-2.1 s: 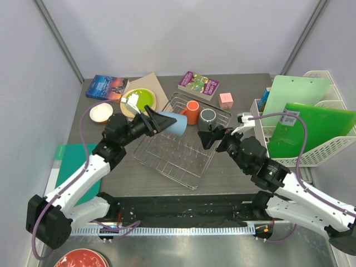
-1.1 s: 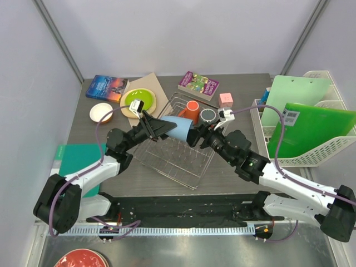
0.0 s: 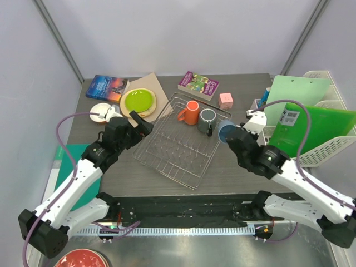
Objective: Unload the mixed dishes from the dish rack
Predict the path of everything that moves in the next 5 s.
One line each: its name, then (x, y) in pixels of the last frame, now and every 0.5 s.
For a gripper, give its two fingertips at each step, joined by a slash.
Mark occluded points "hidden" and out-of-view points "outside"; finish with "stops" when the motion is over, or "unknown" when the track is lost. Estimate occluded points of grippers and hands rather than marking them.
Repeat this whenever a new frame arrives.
light blue cup: (228, 132) (241, 132) (234, 138) stops
robot's left gripper: (138, 136)/(152, 125) (133, 146)/(148, 135) (135, 153)/(150, 142) (137, 154)/(152, 143) (137, 153)/(152, 142) (139, 139)/(156, 131) (167, 100)/(182, 102) (176, 105)/(184, 110) (179, 110)/(185, 116) (179, 115)/(183, 120) (181, 116)/(183, 118)
robot's right gripper: (238, 135)/(239, 135) (251, 136)/(252, 137) (243, 143)/(243, 143) (236, 142)/(246, 148) (240, 119)/(254, 127) (223, 122)/(237, 126) (211, 126)/(225, 127) (212, 126)/(226, 126) (210, 128)/(224, 128) (208, 129)/(222, 129) (208, 130)/(222, 130)

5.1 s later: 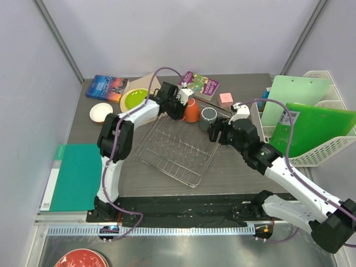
orange mug: (190, 111) (189, 110) (181, 93) (172, 77) (179, 91) (186, 105) (188, 109) (198, 109) (224, 120) (237, 151) (233, 154)
robot's left gripper: (182, 117)/(183, 118) (180, 117)/(182, 118) (177, 101)/(179, 103) (170, 88)/(171, 88) (181, 103)/(181, 102) (189, 118)/(188, 116) (191, 122)/(191, 121) (192, 122)/(188, 112) (178, 112)/(179, 103) (150, 112)/(163, 105) (143, 126)/(158, 118)
robot's right gripper: (208, 130)/(222, 130) (208, 131)/(222, 131) (209, 130)/(223, 130) (215, 122)/(226, 124) (209, 120)/(218, 121) (207, 109)/(214, 111) (193, 105)/(198, 107) (201, 111)/(202, 112) (243, 112)/(245, 112) (249, 156)/(250, 156) (240, 158)/(242, 158)

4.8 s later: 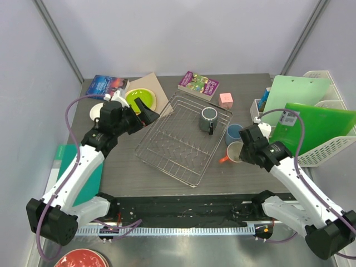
robot's left gripper: (144, 123)/(158, 115) (143, 128)/(158, 120) (143, 130)/(158, 122) (146, 132)/(162, 124) (174, 114)/(192, 110) (196, 113)/(212, 110) (198, 122)/(212, 118) (202, 122)/(214, 119) (205, 130)/(217, 127) (206, 129)/(212, 127) (206, 128)/(208, 127)
robot's right gripper: (243, 156)/(245, 157) (240, 158)/(242, 158) (232, 155)/(242, 158) (236, 121)/(248, 126) (224, 132)/(235, 136) (229, 121)/(240, 125) (232, 120)/(243, 124) (231, 122)/(242, 126) (231, 123)/(242, 127) (231, 125)/(242, 129) (231, 126)/(242, 130)

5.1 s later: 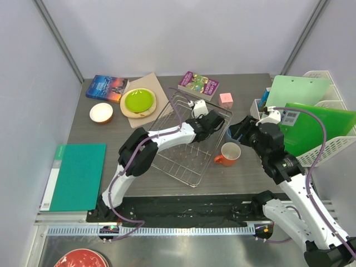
dark grey mug: hidden (196, 106) (196, 106) (200, 95) (205, 86) (204, 88) (205, 90) (209, 93) (214, 96) (218, 107) (233, 141)
robot's left gripper: (205, 128)/(207, 128) (200, 124)/(202, 123) (200, 115)/(201, 114) (206, 96)/(207, 95) (207, 92)/(207, 91) (204, 97)/(204, 95) (206, 100)/(206, 99) (211, 106)/(211, 105) (203, 106)/(202, 99) (169, 105)/(177, 95) (135, 113)/(148, 104)
robot's right gripper: (231, 126)/(242, 130) (232, 126)/(242, 130) (228, 126)/(239, 131) (224, 123)/(231, 131) (221, 111)/(220, 119) (221, 96)/(217, 104) (211, 96)/(209, 102) (205, 94)/(204, 95) (211, 97)/(211, 98) (214, 102)/(216, 103) (232, 140)/(235, 140)

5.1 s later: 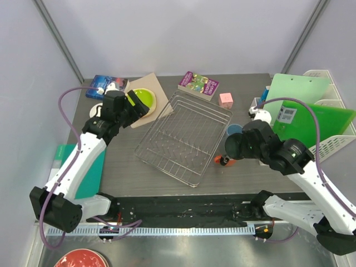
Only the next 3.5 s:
dark grey mug: (236, 148) (238, 166) (233, 168) (229, 172) (227, 174) (225, 175) stops
robot's left gripper: (135, 117)/(148, 108) (136, 126)/(149, 118) (139, 130)/(151, 122) (142, 133)/(154, 125) (144, 134)/(156, 127) stops
robot's right gripper: (240, 147)/(244, 147) (244, 168)/(247, 168) (239, 171)/(242, 172) (236, 176)/(239, 177) (234, 179)/(237, 179) (231, 179)/(236, 180) (228, 165)/(236, 166) (225, 140)/(234, 142)

